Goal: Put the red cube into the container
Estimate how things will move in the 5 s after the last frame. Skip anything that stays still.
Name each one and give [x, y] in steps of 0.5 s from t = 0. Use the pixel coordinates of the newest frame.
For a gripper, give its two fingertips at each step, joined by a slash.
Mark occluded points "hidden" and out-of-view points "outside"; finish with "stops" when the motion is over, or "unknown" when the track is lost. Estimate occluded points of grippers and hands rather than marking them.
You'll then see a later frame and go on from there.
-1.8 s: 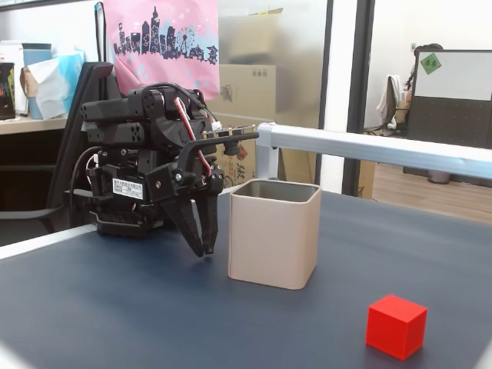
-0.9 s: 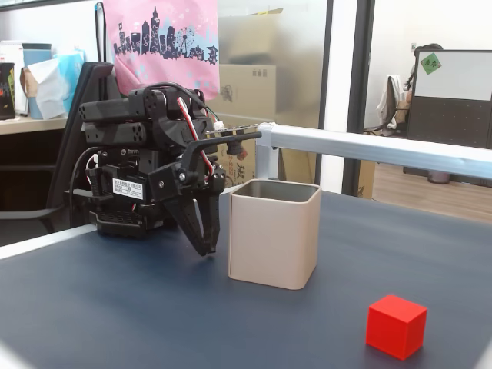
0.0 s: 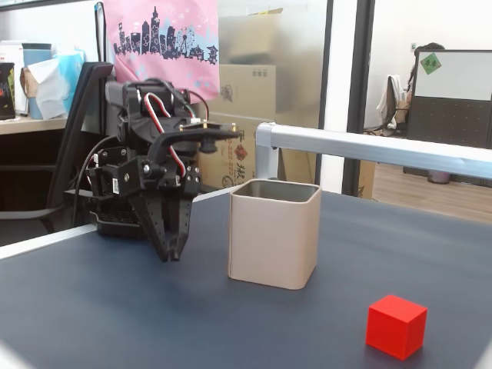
red cube: [396, 327] [396, 327] [396, 327] [396, 327] [396, 327] [396, 327] [396, 327] [395, 327] [387, 305] [350, 200] [300, 155]
black robot gripper: [165, 261]/[175, 260] [172, 183]/[189, 183] [286, 181]/[311, 182] [317, 225]/[374, 201] [354, 294]/[414, 249] [366, 314]/[424, 267] [378, 334]/[433, 285] [381, 338]/[417, 304] [376, 312]/[403, 287] [343, 203]/[363, 189] [294, 157]/[310, 147]

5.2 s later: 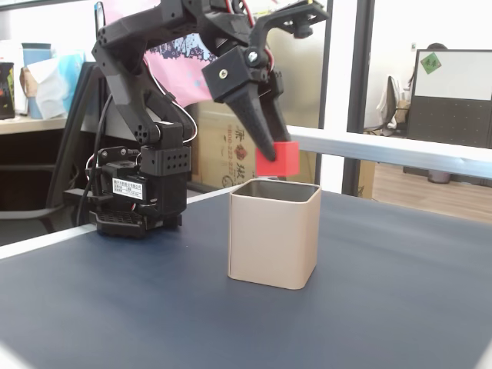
black robot gripper: [272, 160]/[288, 150] [268, 162]/[284, 152] [267, 165]/[283, 155] [266, 162]/[295, 144] [269, 159]/[305, 135] [270, 158]/[304, 145] [194, 187]/[206, 187] [193, 259]/[203, 258] [208, 254]/[217, 251] stops

